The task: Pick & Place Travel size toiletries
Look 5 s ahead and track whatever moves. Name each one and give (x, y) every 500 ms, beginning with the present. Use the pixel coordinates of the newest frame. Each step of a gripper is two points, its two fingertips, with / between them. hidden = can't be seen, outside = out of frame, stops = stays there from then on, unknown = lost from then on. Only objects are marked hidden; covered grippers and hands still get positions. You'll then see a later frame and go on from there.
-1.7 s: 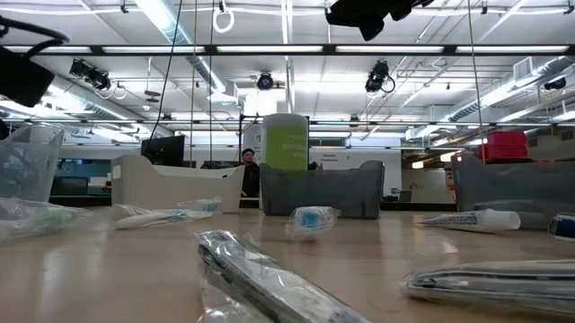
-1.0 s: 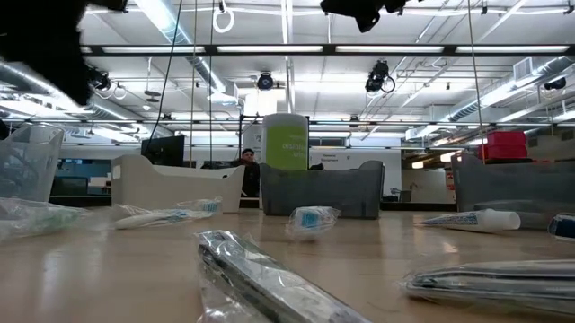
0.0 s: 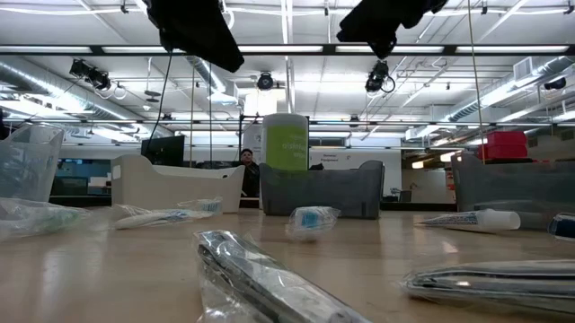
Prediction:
robot's left gripper: (238, 70)/(242, 65) (271, 62)/(275, 59) (293, 58)/(297, 55) (292, 68)/(296, 65) stops
robot's right gripper: (344, 29)/(341, 37) (403, 59)/(400, 77) outside outside outside outside outside outside outside outside outside

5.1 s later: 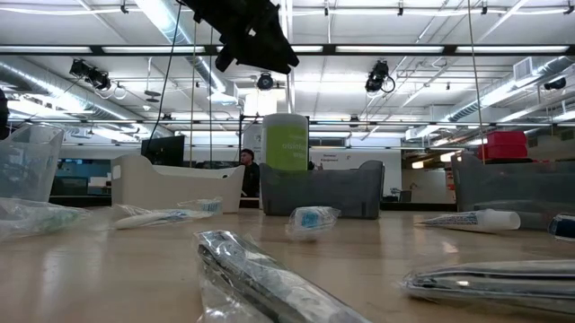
small flat white packet: hidden hidden hidden (561, 64) (441, 108) (368, 135) (349, 121) (338, 119) stops
blue disposable razor: (564, 227) (556, 230) (547, 234) (538, 237) stops
robot's left gripper: (290, 71)/(297, 64) (290, 70)/(297, 64) (291, 70)/(297, 65) (291, 69)/(298, 63) (306, 49)/(313, 40) (323, 94)/(331, 87) (327, 98)/(338, 87) (331, 92)/(342, 80) (333, 88)/(346, 75) (323, 97)/(338, 85) (321, 98)/(337, 87)
robot's right gripper: outside outside outside outside (372, 113)/(373, 111) (350, 125)/(353, 123) (337, 108)/(339, 105) (332, 105)/(335, 103) stops

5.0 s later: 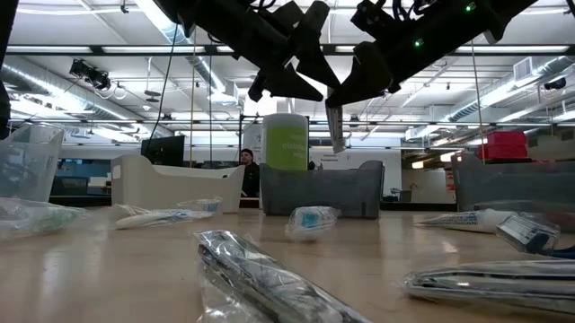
small flat white packet: (335, 120) (342, 121) (337, 114) (336, 113) (335, 115) (296, 120) (212, 110) hidden hidden hidden hidden
robot's left gripper: (321, 98)/(337, 87) (318, 101)/(334, 90) (328, 93)/(343, 79) (333, 89)/(339, 83) (332, 91)/(337, 87) (309, 101)/(314, 97) (211, 78)/(216, 76) (188, 141)/(198, 137) (192, 140)/(204, 136) (259, 85)/(264, 75) (257, 71)/(260, 61)
robot's right gripper: (328, 103)/(331, 103) (330, 106)/(333, 106) (326, 98)/(329, 98) (325, 96)/(328, 96) (324, 97)/(329, 98) (330, 99)/(337, 99) (337, 103)/(344, 102) stops

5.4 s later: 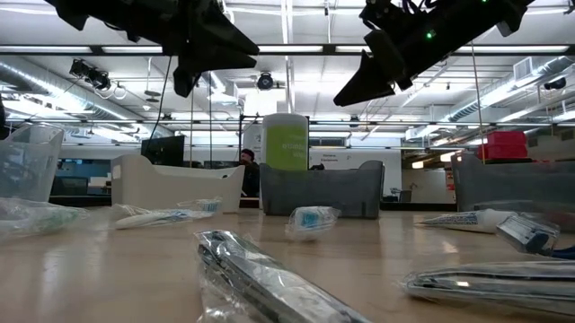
wrapped blue and white toothbrush: (313, 222) (313, 222) (313, 222) (313, 222) (313, 222) (310, 220) (305, 217) (399, 180) (493, 143) hidden hidden
robot's left gripper: (256, 61)/(258, 51) (255, 63)/(257, 53) (255, 65)/(257, 57) (254, 65)/(257, 57) (255, 70)/(258, 63) (254, 74)/(258, 68) (252, 80)/(255, 74) stops
robot's right gripper: (336, 102)/(341, 102) (329, 91)/(333, 93) (326, 89)/(329, 94) (326, 75)/(324, 86) (321, 100)/(302, 108) (344, 242)/(306, 226) (327, 236)/(321, 235) (373, 140)/(371, 142) (499, 122)/(498, 122) (541, 179)/(535, 177) (477, 111)/(469, 117)

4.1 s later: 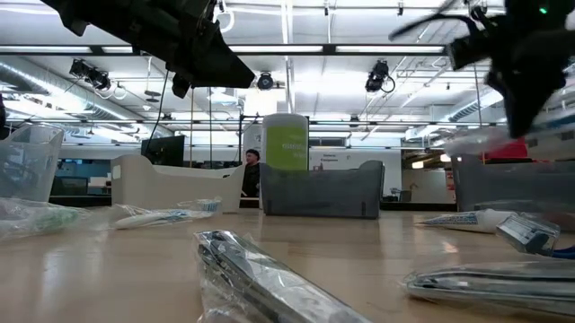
wrapped metal nail clippers: (268, 285) (268, 285) (268, 285) (268, 285) (268, 285) (268, 285) (268, 285) (268, 285) (268, 285) (251, 252) (210, 169)
robot's left gripper: (250, 83)/(254, 78) (250, 83)/(254, 78) (251, 83)/(254, 77) (257, 65)/(260, 55) (260, 62)/(264, 44) (256, 51)/(258, 28) (317, 51)/(319, 31) (331, 82)/(334, 60) (324, 122)/(299, 103) (272, 206)/(191, 230) outside
robot's right gripper: (515, 135)/(514, 135) (540, 176)/(531, 173) (433, 91)/(428, 99) (356, 64)/(351, 67) (357, 90)/(353, 91) (359, 88)/(353, 91) (364, 95)/(358, 98) (405, 66)/(393, 73) (393, 47)/(384, 58) (406, 34)/(398, 59) (431, 21)/(416, 53)

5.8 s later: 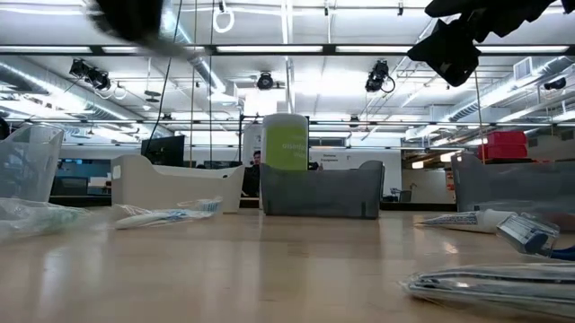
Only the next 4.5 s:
wrapped metal nail clippers: (144, 37) (77, 13) hidden hidden hidden hidden hidden hidden hidden hidden
robot's left gripper: (153, 49)/(139, 44) (80, 20)/(70, 17) outside outside outside (152, 13)/outside outside (256, 23)/(256, 14) (256, 30)/(257, 22) (255, 30)/(256, 22)
robot's right gripper: (432, 16)/(413, 56) (432, 15)/(413, 57) (433, 13)/(412, 58) (432, 16)/(413, 57) (432, 18)/(414, 56) (432, 19)/(411, 52) (389, 14)/(371, 26) (378, 0)/(361, 19) outside/(380, 27) outside/(423, 24)

